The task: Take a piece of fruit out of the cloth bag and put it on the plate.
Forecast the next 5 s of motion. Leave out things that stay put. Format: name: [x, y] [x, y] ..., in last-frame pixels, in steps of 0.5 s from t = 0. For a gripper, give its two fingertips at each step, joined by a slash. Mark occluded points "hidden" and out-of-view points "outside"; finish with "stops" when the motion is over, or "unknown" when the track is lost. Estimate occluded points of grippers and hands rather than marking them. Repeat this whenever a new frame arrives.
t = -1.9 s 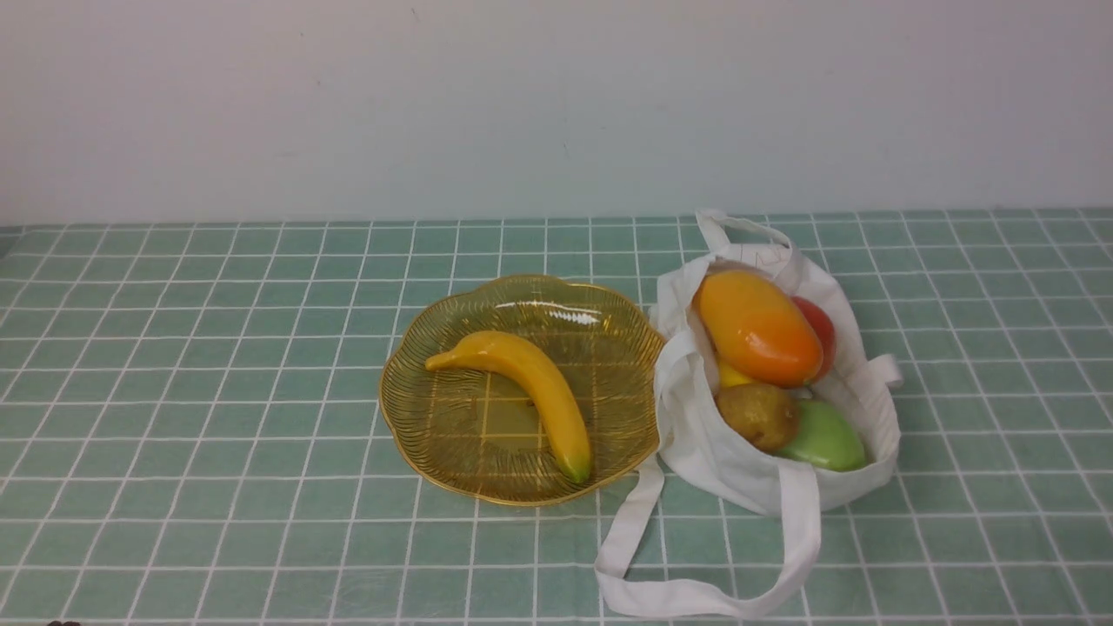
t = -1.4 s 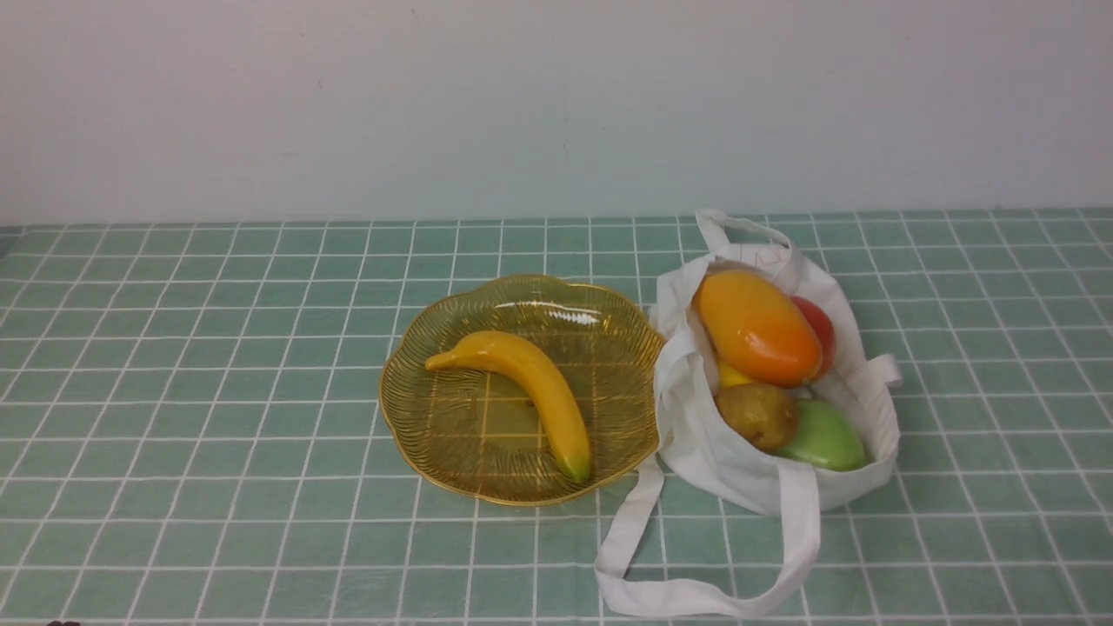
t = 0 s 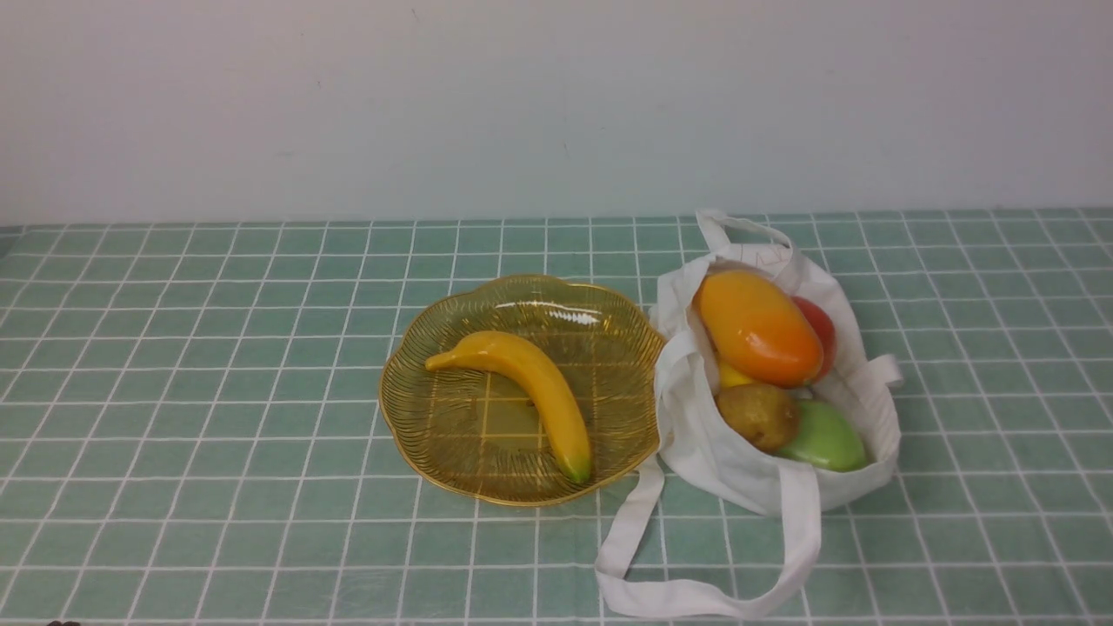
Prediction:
brown kiwi fruit: [757, 416] [757, 416] [757, 416] [756, 417] [755, 419] [754, 422] [729, 385] [688, 323] [647, 261] [567, 332] [622, 362]
orange mango: [758, 327] [758, 327] [757, 327] [756, 327] [754, 326] [752, 325] [754, 332] [758, 344] [762, 356] stops
red round fruit: [800, 337] [800, 337] [800, 337] [800, 337] [800, 336] [800, 336] [803, 344] [807, 357] [812, 370] stops
green mango: [817, 438] [817, 438] [817, 438] [818, 439] [818, 441] [819, 443] [819, 448] [818, 456] stops
robot's right gripper: outside outside [897, 411]/[912, 413] [752, 392]/[810, 395] [743, 398]/[801, 406] [738, 403]/[780, 408] [752, 387]/[795, 386] [792, 352]/[838, 343] [648, 249]/[690, 235] [554, 332]/[593, 304] [542, 325]/[605, 280]

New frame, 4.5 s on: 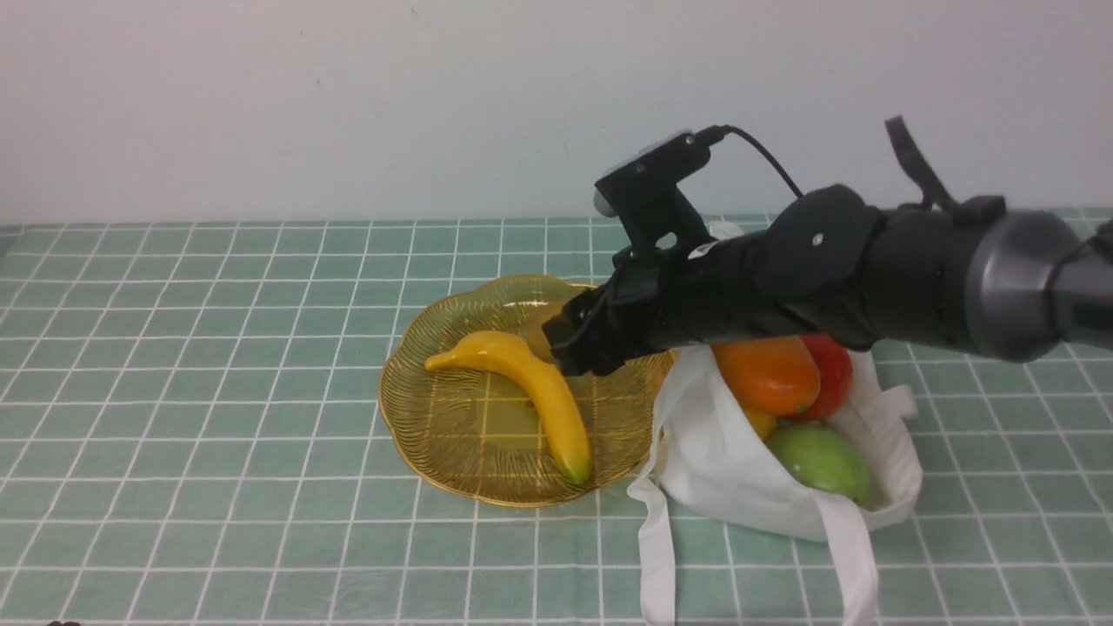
brown kiwi fruit: [567, 332] [622, 362] stops
robot's right gripper: [554, 332]/[593, 304] [542, 325]/[605, 280] [843, 284]/[860, 267] outside outside outside outside outside outside stops

